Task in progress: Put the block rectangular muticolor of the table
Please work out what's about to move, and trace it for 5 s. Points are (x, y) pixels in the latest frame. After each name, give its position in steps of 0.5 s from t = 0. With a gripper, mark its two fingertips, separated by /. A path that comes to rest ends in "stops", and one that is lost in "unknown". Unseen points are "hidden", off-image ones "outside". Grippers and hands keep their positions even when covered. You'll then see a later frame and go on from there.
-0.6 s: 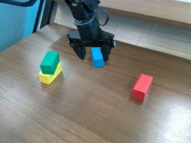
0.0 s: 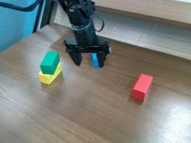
green rectangular block: (50, 63) (50, 63) (50, 63) (50, 63) (50, 63) (48, 62) (47, 62) (58, 66) (80, 75) (102, 88) (107, 93)
black robot gripper: (78, 66)/(101, 67) (61, 64)/(84, 64) (44, 61)/(68, 60) (31, 61)/(54, 59) (33, 67)/(56, 65) (38, 70)/(56, 68) (39, 70)/(55, 68) (51, 72)/(67, 72) (72, 80)/(88, 81) (94, 92)/(110, 95) (99, 97)/(115, 101)

